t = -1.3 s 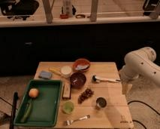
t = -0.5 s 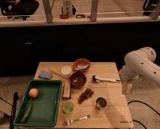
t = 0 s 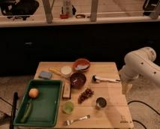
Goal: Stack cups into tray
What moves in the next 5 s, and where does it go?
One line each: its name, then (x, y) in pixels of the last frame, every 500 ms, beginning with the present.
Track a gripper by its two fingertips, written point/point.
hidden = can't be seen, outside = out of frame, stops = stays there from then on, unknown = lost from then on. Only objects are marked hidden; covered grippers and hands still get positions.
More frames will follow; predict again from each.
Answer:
robot gripper: (125, 94)/(118, 76) (125, 94)/(118, 76) (125, 94)/(118, 76) (125, 95)/(118, 76) (126, 96)/(118, 78) (127, 98)/(118, 80) (128, 100)/(117, 82) (128, 102)/(117, 84) (129, 104)/(117, 86) (130, 106)/(117, 88) (130, 107)/(118, 90)

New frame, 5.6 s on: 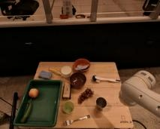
metal cup: (101, 103) (101, 103) (101, 103) (101, 103) (101, 103) (101, 103) (101, 103) (101, 103) (101, 103) (100, 102) (100, 100)
robot gripper: (130, 106)/(120, 91) (130, 107)/(120, 92) (130, 108)/(119, 94) (129, 108)/(117, 94) (125, 108)/(111, 95) (119, 108)/(99, 98) (114, 107)/(91, 100) (111, 106)/(91, 101) (110, 105)/(94, 102) (108, 103)/(94, 100) (107, 101)/(93, 98)

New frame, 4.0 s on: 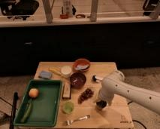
metal cup: (101, 103) (100, 102) (100, 100) (99, 98) (98, 97) (97, 95) (93, 92) (91, 89) (89, 86) (84, 88) (75, 94)
robot gripper: (110, 105)/(94, 102) (108, 103)/(94, 100) (107, 101)/(93, 98) (105, 99)/(93, 96) (104, 97)/(93, 94) (102, 95)/(92, 92) (99, 92)/(88, 90) (97, 89)/(86, 87) (95, 86)/(84, 84) (89, 87)/(79, 86) (80, 93)/(69, 93)

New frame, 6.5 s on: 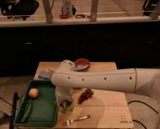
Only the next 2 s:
robot gripper: (71, 102)/(60, 104) (71, 102)/(60, 105) (73, 102)/(56, 106) (77, 100)/(53, 106) (77, 100)/(54, 105)

